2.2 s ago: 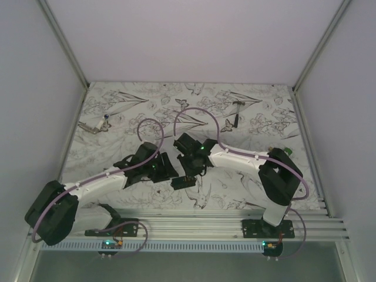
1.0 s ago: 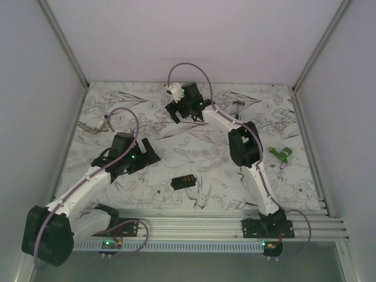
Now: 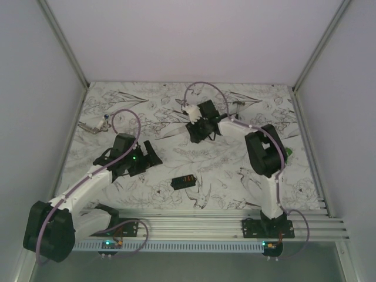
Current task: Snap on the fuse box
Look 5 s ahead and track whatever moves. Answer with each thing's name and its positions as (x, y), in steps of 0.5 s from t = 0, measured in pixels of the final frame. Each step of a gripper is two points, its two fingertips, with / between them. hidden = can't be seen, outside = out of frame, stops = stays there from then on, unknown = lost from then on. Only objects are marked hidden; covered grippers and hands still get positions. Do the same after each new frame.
black fuse box base: (183, 182) (183, 182) (183, 182) (184, 181) (187, 175) (188, 171) stops
clear plastic fuse box cover: (194, 139) (205, 156) (207, 159) (209, 158) (206, 161) (195, 164) (186, 165) (185, 167) stops
robot's left gripper: (145, 170)/(161, 162) (151, 175)/(167, 169) (162, 189)/(174, 186) (174, 191)/(181, 190) (173, 176)/(180, 174) (166, 169)/(176, 166) (155, 169)/(167, 163) (155, 170)/(167, 164) (155, 170)/(168, 164) (164, 162)/(174, 158) (174, 160)/(183, 160)
robot's right gripper: (192, 141)/(197, 137) (205, 165)/(216, 159) (204, 159)/(211, 154) (206, 157)/(212, 154) (205, 159)/(212, 155) (191, 164)/(196, 159) (185, 169)/(191, 163) (184, 171)/(190, 165) (182, 172)/(192, 164) (189, 167)/(199, 162) (194, 171)/(200, 170)

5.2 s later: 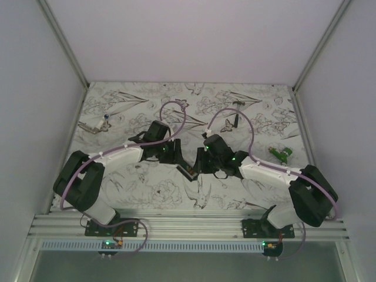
robot's left gripper: (176, 163)/(184, 163) (179, 167)/(184, 167) (180, 169)/(185, 169) (164, 154)/(179, 153) (123, 157)/(142, 150) (135, 157)/(152, 150) (167, 158)/(180, 155) (173, 160)/(181, 158) (179, 158)/(183, 157) (174, 160)/(182, 158) (137, 146)/(155, 140)
robot's right gripper: (193, 170)/(198, 169) (192, 174)/(195, 175) (197, 176)/(200, 176) (215, 156)/(228, 155) (251, 145)/(271, 149) (219, 143)/(235, 142) (193, 157)/(203, 154) (190, 164)/(195, 162) (188, 163)/(189, 163) (190, 161)/(194, 159) (233, 135)/(252, 135)

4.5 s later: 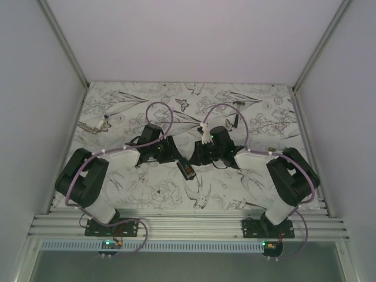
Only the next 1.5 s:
robot's left gripper: (175, 160)/(182, 158) (142, 145)/(159, 140) (106, 154)/(126, 148) (117, 148)/(136, 148)
robot's right gripper: (189, 162)/(193, 161) (229, 135)/(247, 134) (250, 140)/(269, 142) (252, 137)/(271, 139)

